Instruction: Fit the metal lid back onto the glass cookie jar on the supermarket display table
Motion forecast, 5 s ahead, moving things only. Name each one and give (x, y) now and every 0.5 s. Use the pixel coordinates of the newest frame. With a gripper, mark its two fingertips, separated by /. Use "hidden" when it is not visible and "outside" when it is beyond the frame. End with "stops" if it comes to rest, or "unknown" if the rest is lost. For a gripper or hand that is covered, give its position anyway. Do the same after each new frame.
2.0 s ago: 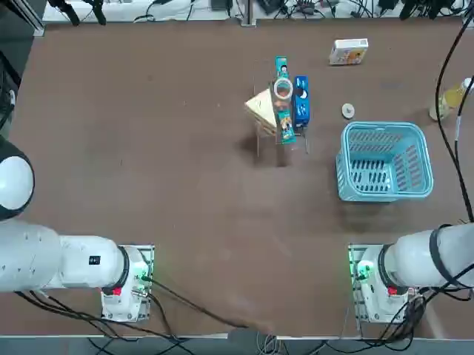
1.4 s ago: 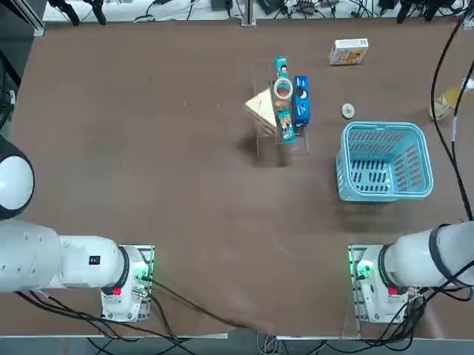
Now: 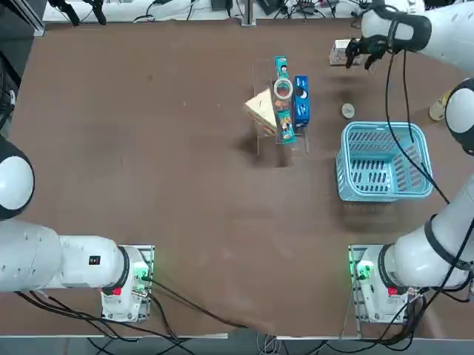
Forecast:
small round metal lid: (348, 110) (348, 110) (348, 110) (348, 110) (348, 110) (348, 109) (349, 108) (349, 100) (348, 72) (318, 73) (293, 86)
right gripper: (347, 67)/(367, 69) (343, 85)/(361, 87) (341, 96)/(359, 99) (341, 102)/(358, 104) (340, 107)/(357, 109) (342, 108)/(356, 110) (344, 107)/(354, 109) (345, 99)/(353, 101) (344, 70)/(353, 72) (313, 71)/(322, 73) (289, 83)/(298, 86)

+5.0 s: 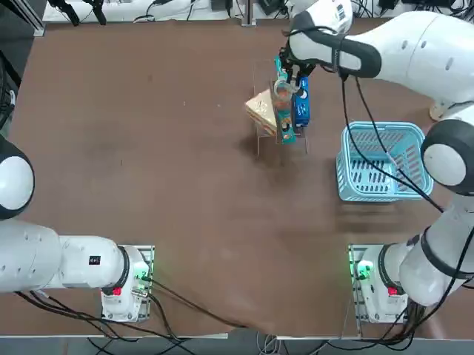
small round metal lid: (293, 86) (285, 89) stops
right gripper: (289, 83)/(298, 86) (281, 87)/(290, 89) (280, 87)/(289, 90) (279, 87)/(288, 90) (279, 87)/(288, 89) (279, 87)/(288, 89) (279, 87)/(288, 90) (278, 87)/(288, 90) (276, 87)/(289, 91) (272, 81)/(291, 86) (280, 66)/(301, 72)

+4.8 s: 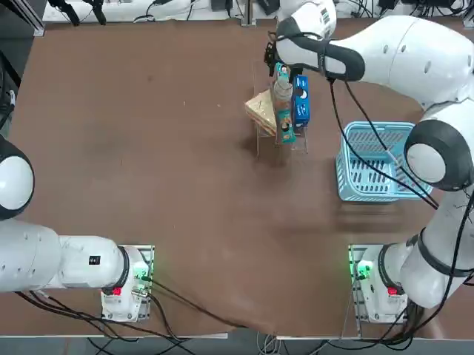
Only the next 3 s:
right gripper: (270, 75)/(291, 81) (290, 57)/(312, 64) (323, 39)/(347, 44) (369, 26)/(396, 27) (396, 21)/(425, 20) stops

